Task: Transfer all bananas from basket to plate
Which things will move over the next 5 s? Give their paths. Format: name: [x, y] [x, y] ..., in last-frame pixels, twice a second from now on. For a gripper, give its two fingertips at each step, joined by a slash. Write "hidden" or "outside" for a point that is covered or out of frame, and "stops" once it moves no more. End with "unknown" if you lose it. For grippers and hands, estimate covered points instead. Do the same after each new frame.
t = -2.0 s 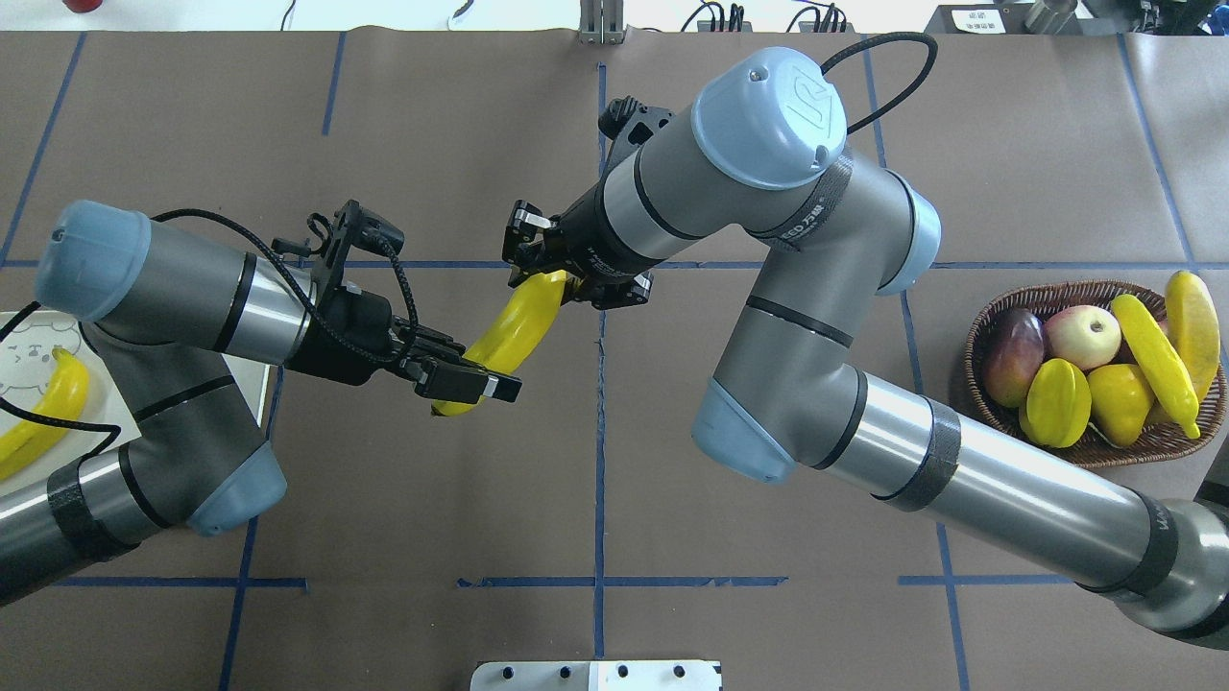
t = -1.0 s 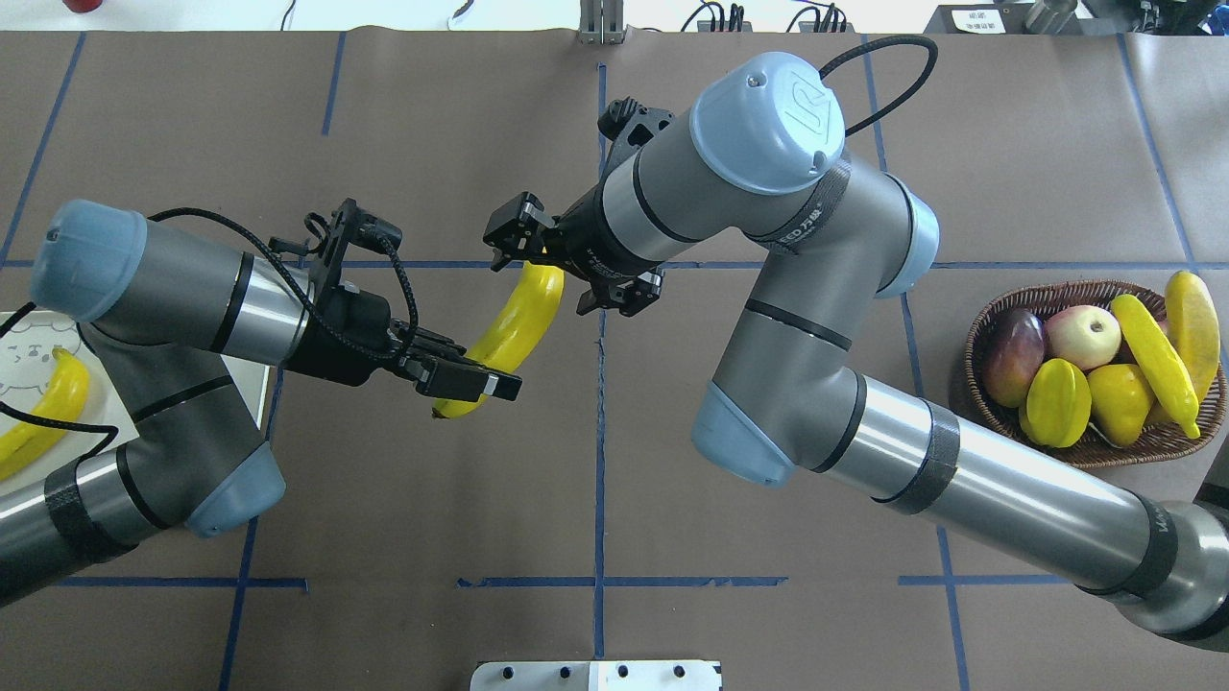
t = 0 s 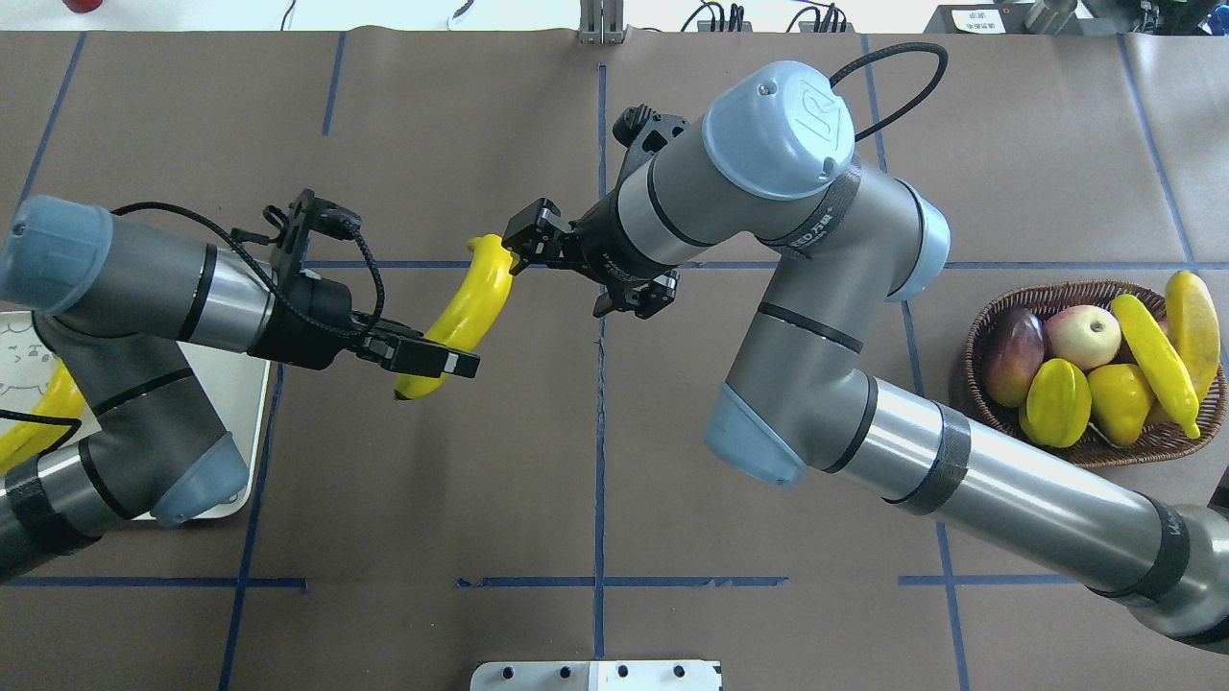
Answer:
bright yellow banana: [465, 317] [333, 283] [229, 298] [131, 322] [69, 375] [62, 393] [70, 405] [76, 414] [74, 421] [71, 425] [70, 433]
robot's left gripper: [412, 345]/[428, 352] [294, 316]/[312, 323] [209, 328]/[227, 337] [130, 357]/[150, 367] [63, 400]/[83, 413] [39, 421]/[56, 440] [41, 441]/[57, 460] [47, 459]/[60, 479] [44, 465]/[58, 484] stops
robot's right gripper: [537, 269]/[611, 306] [589, 267]/[660, 298] [616, 266]/[687, 294] [646, 261]/[719, 284] [686, 254]/[763, 267] stops

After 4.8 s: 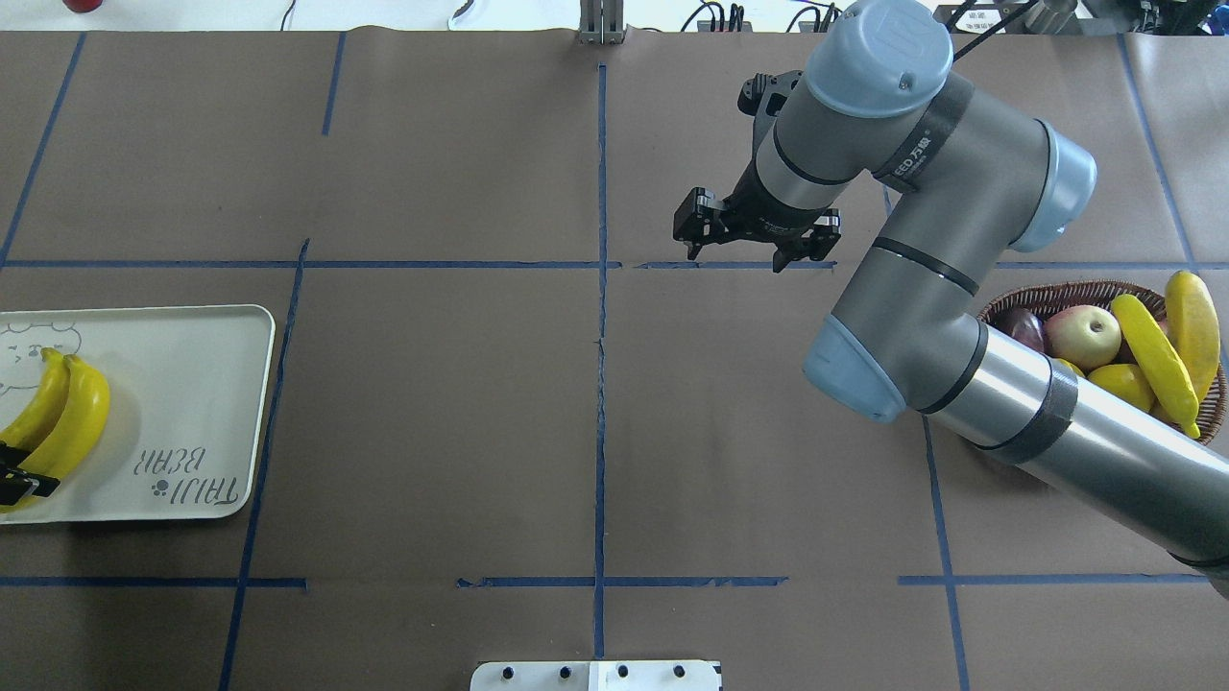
robot's left gripper: [39, 467]/[54, 487] [29, 459]/[53, 491] [6, 440]/[33, 474] outside/[20, 421] outside/[40, 372] outside/[50, 354] stops
robot's right gripper: [694, 254]/[772, 265] [694, 253]/[771, 265] [695, 249]/[772, 260] [761, 226]/[838, 228] [892, 206]/[967, 190] [996, 228]/[1068, 201] [1047, 262]/[1120, 235] [1084, 287]/[1159, 260] [1115, 299]/[1191, 273] [1143, 288]/[1223, 267] [1155, 297]/outside

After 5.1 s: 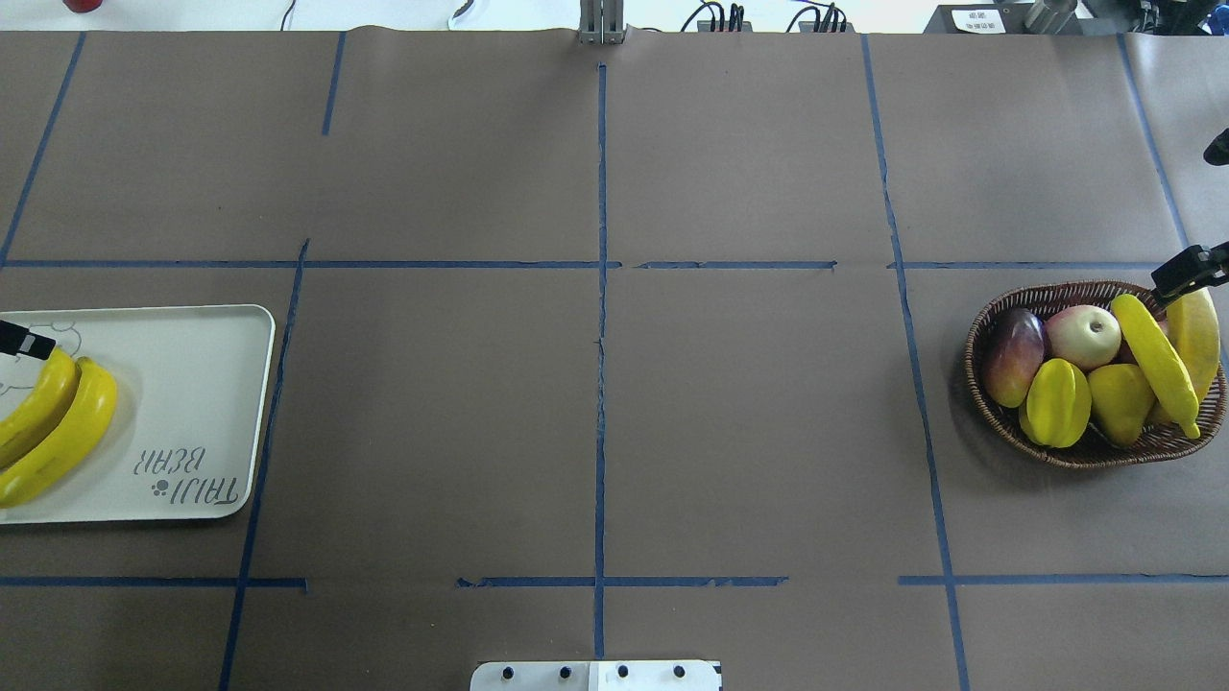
large dull yellow banana: [1191, 345] [1191, 345] [1191, 345] [1191, 345] [1191, 345] [1191, 345] [1191, 345] [1192, 347] [1201, 347] [1218, 329] hidden
robot's right gripper: [1158, 299]/outside [1157, 294]/outside [1157, 283]/outside [1166, 283]/outside [1168, 291]/outside [1159, 306]/[1218, 304] [1163, 311]/[1214, 309] [1157, 316]/[1206, 313] [1163, 316]/[1197, 314] [1191, 309]/[1227, 306] outside

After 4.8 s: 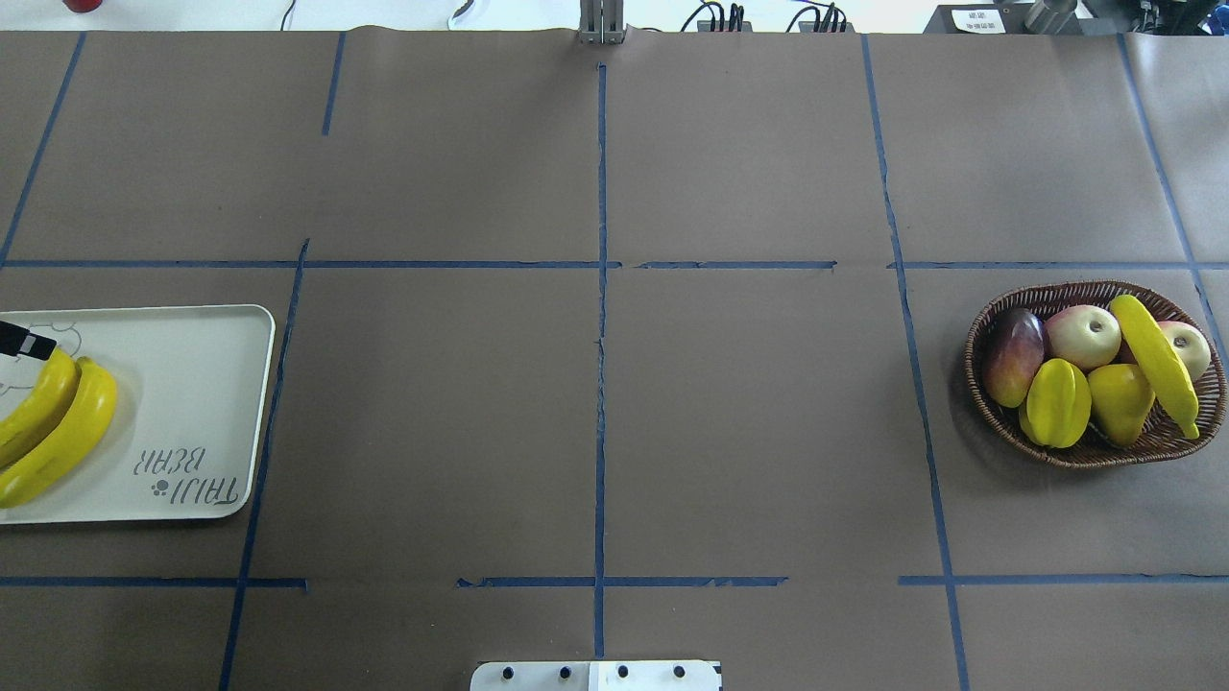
large dull yellow banana: hidden [1219, 298] [1095, 287] [983, 282] [872, 286] [748, 302] [680, 315] [634, 322] [592, 333] [561, 359] [540, 369]
robot's left gripper: outside/[51, 351] outside/[53, 350] [12, 318]/[68, 336] [87, 311]/[137, 323] [171, 317]/[215, 335] [239, 282]/[283, 295] [326, 313]/[359, 337] [381, 316]/[412, 345] [460, 332]/[492, 362] [483, 339]/[515, 370] [489, 346]/[521, 378]
robot's right gripper: outside [1213, 268]/outside [1072, 232]/[1107, 235] [953, 215]/[987, 223] [856, 223]/[886, 237] [750, 236]/[777, 253] [681, 249]/[709, 266] [622, 263]/[651, 279] [588, 270]/[618, 288] [562, 294]/[592, 312] [539, 306]/[570, 324]

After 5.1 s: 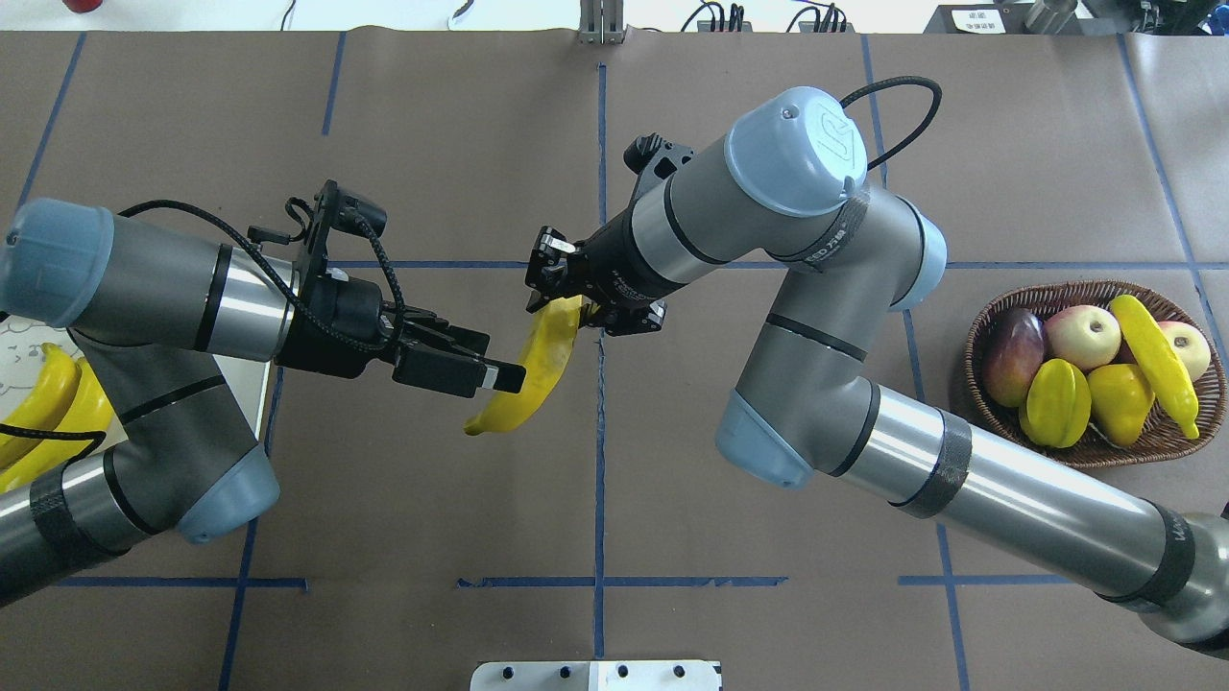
large dull yellow banana: [536, 370] [530, 368] [525, 367] [521, 369] [520, 369] [520, 370] [519, 372] [518, 373] [516, 374] [515, 371] [508, 363]
robot's left gripper: [489, 347]/[521, 379] [494, 359]/[526, 392] [504, 379]/[534, 410] [510, 383]/[535, 409] [512, 386]/[534, 408] [513, 386]/[534, 407] stops
robot's right gripper: [536, 306]/[567, 324] [527, 304]/[558, 322] [519, 303]/[550, 322] [517, 305]/[548, 324] [515, 305]/[546, 324] [514, 306]/[545, 326] [513, 307]/[545, 327] [511, 308]/[543, 328] [510, 309]/[541, 328] [501, 302]/[550, 331] [490, 286]/[564, 328]

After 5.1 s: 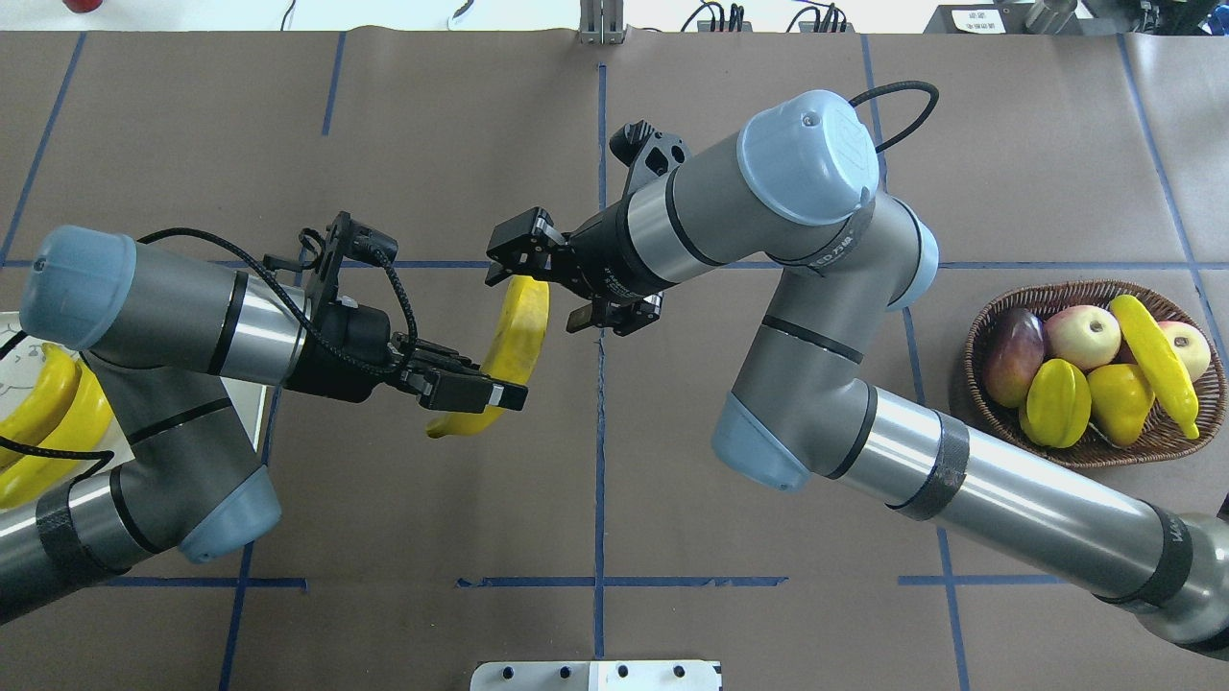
large dull yellow banana: [507, 361] [471, 352] [411, 336] [308, 317] [249, 317] [177, 351] [104, 386] [87, 406] [100, 431] stops
robot's left gripper: [511, 387]/[526, 399] [474, 377]/[490, 387] [386, 349]/[402, 355] [318, 339]/[335, 346] [262, 335]/[279, 346] [194, 371]/[207, 387] [95, 412]/[106, 431] [78, 428]/[91, 444] [96, 452]/[113, 463] [99, 461]/[117, 471] [112, 453]/[129, 463]
robot's right gripper: [492, 281]/[565, 324] [536, 264]/[606, 304] [585, 269]/[658, 297] [630, 263]/[703, 284] [656, 255]/[729, 273] [662, 257]/[734, 274] [659, 263]/[732, 279] [656, 271]/[728, 286] stops

